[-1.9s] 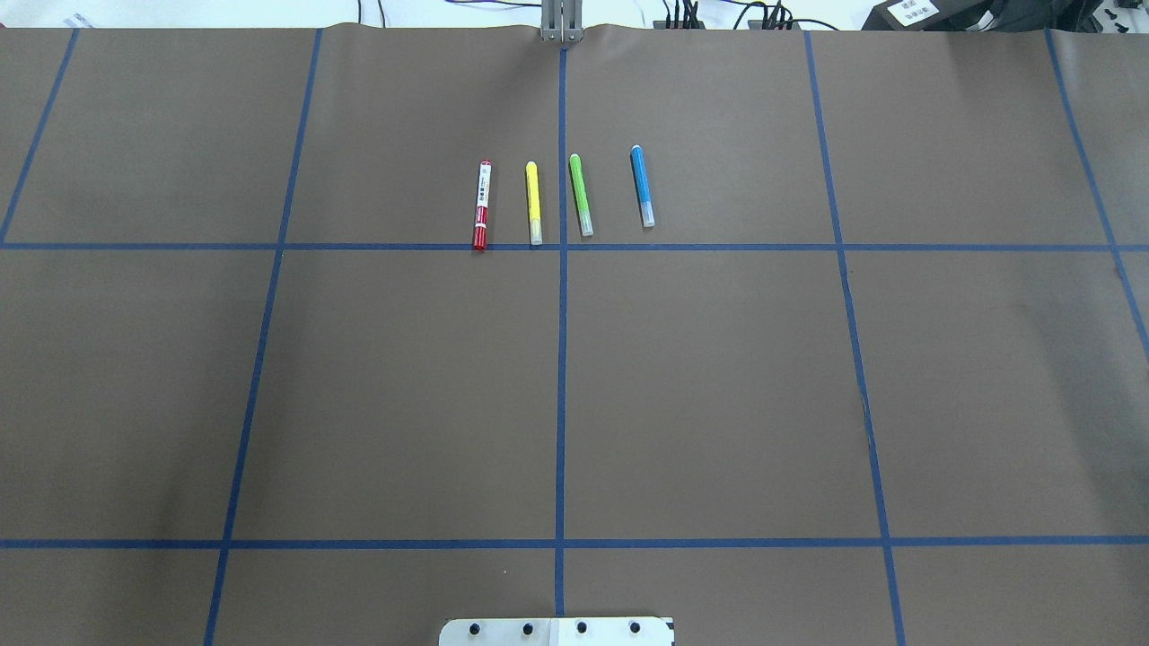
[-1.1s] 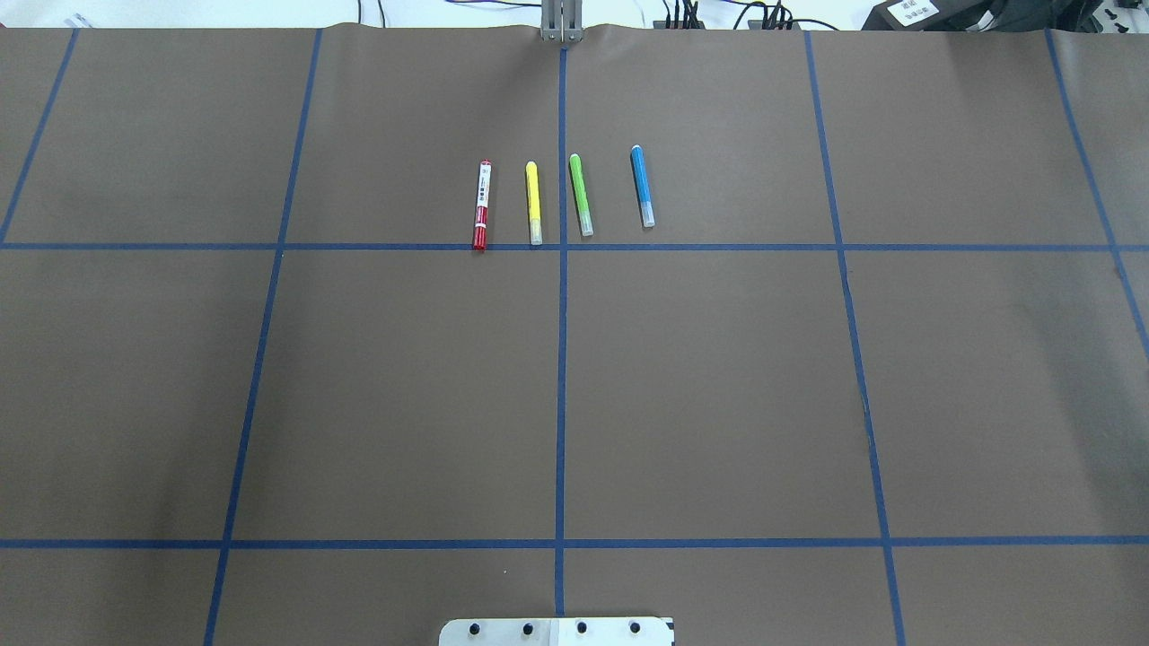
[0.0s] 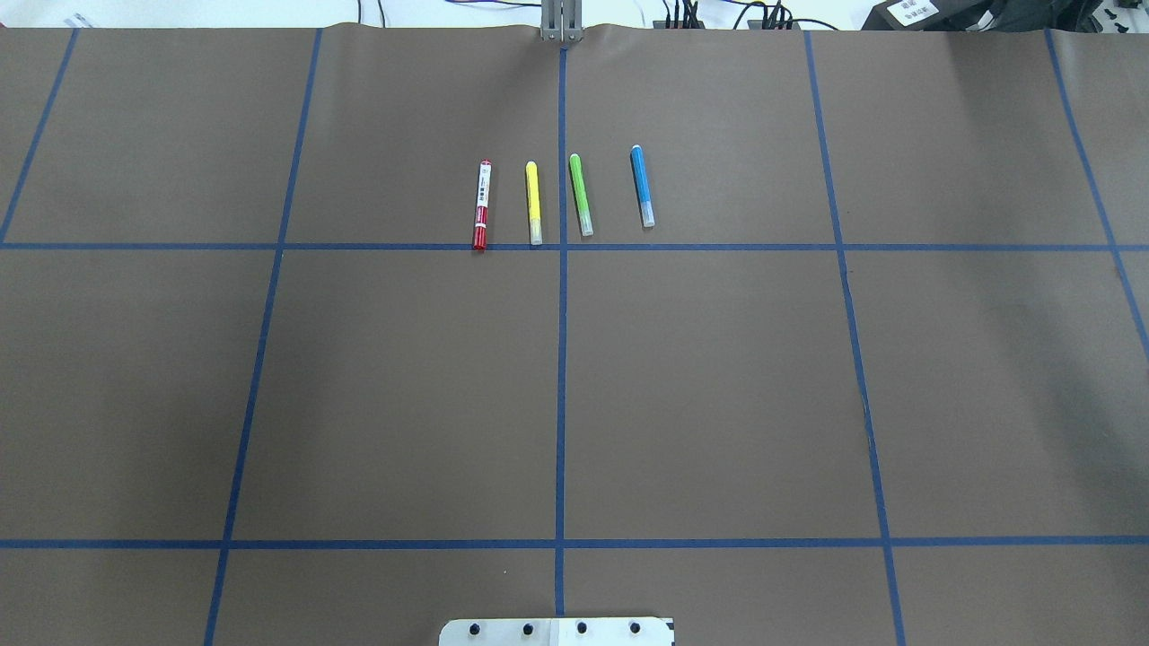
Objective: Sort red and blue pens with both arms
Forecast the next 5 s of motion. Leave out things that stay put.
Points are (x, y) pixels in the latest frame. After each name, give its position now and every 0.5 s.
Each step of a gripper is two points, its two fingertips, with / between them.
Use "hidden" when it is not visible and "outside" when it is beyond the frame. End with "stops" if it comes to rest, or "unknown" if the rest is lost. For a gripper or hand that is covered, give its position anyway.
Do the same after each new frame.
robot's left gripper: outside (48, 152)/(110, 176) (271, 169)/(331, 185) (381, 175)/(440, 186) (427, 200)/(484, 211) (451, 207)/(502, 216) (459, 216)/(504, 222) (461, 222)/(497, 226) (465, 227)/(494, 230) (471, 231)/(492, 233) (476, 231)/(489, 233)
robot's right gripper: outside (1052, 187)/(1121, 183) (1018, 192)/(1084, 185) (1013, 195)/(1078, 188) (1009, 199)/(1073, 192) stops

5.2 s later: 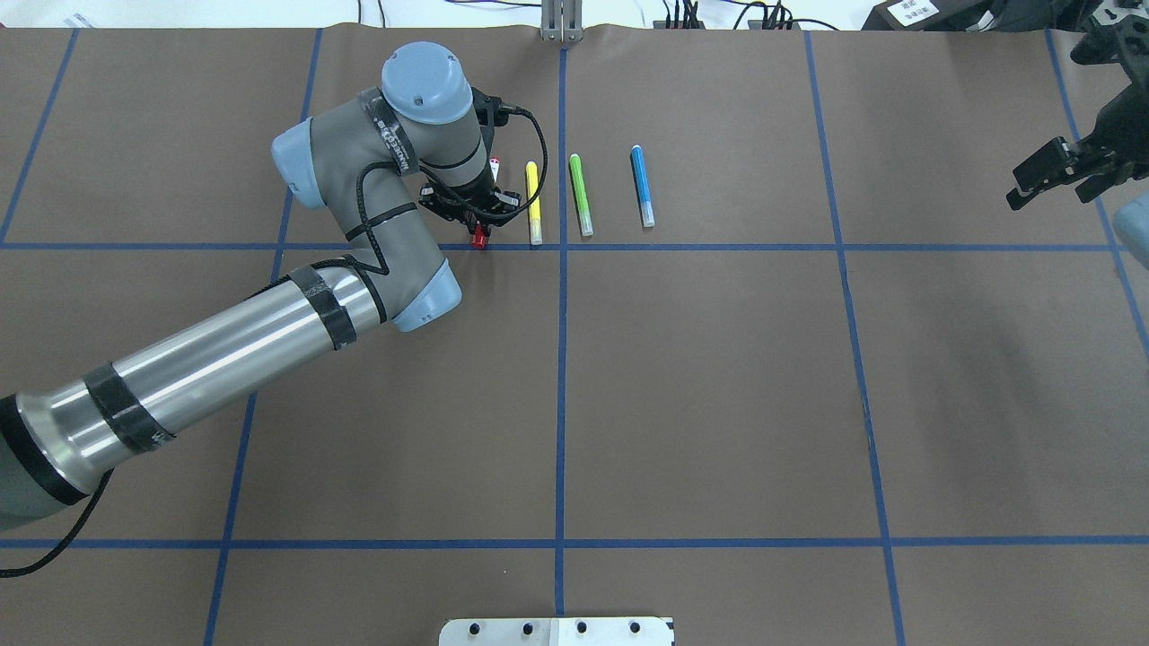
red and white marker pen: (486, 203) (445, 181) (354, 158) (259, 135) (191, 113) (186, 113) stops
robot's left gripper: (476, 227)/(487, 228) (429, 205)/(441, 206) (330, 186)/(343, 185) (218, 148)/(232, 146) (194, 135)/(208, 132) stops
robot's right gripper: (1013, 205)/(1078, 198) (1005, 194)/(1069, 187) (917, 152)/(982, 147) (786, 140)/(849, 130) (695, 154)/(756, 150) (635, 178)/(694, 178) (624, 195)/(675, 196) (631, 201)/(673, 201) (635, 207)/(668, 207) (641, 209)/(661, 209) (647, 204)/(657, 204)

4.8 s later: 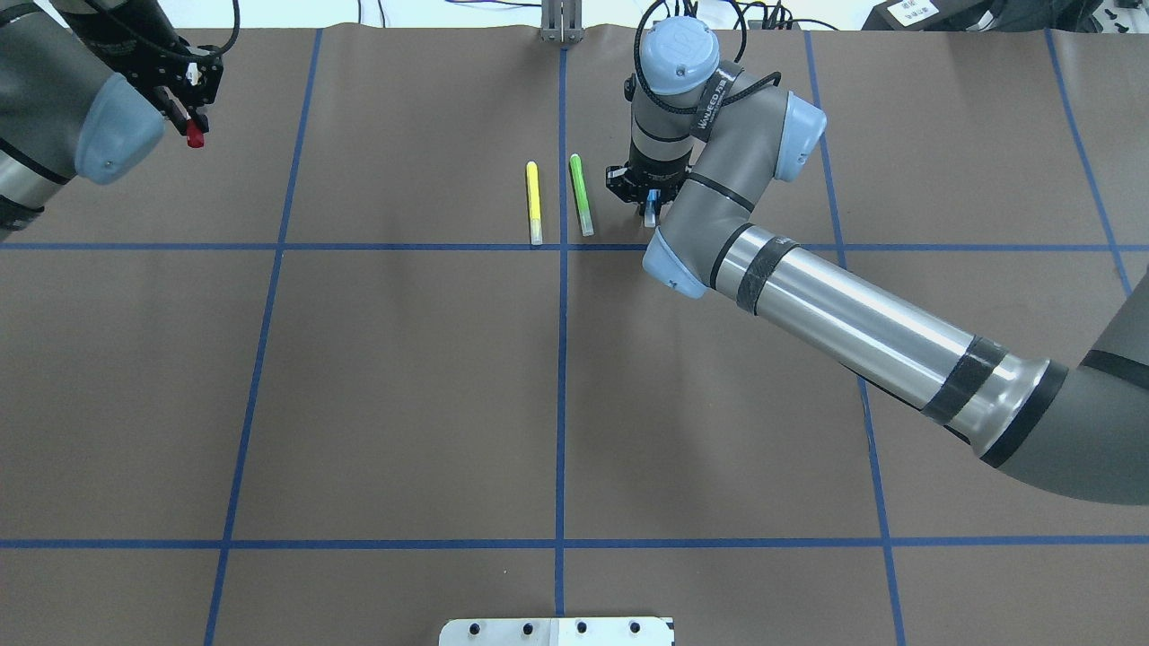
red and white marker pen: (185, 111) (171, 120) (129, 138) hidden hidden hidden hidden hidden hidden hidden hidden
blue pen: (650, 187) (661, 162) (710, 137) (828, 106) (966, 84) (1107, 92) hidden hidden hidden hidden hidden
robot's left gripper: (191, 132)/(206, 129) (180, 141)/(194, 139) (101, 161)/(116, 160) outside outside outside outside outside outside outside outside
robot's right gripper: (646, 210)/(657, 210) (645, 184)/(656, 185) (705, 160)/(717, 159) (806, 147)/(819, 145) (980, 116)/(993, 110) (1142, 121)/outside outside outside outside outside outside

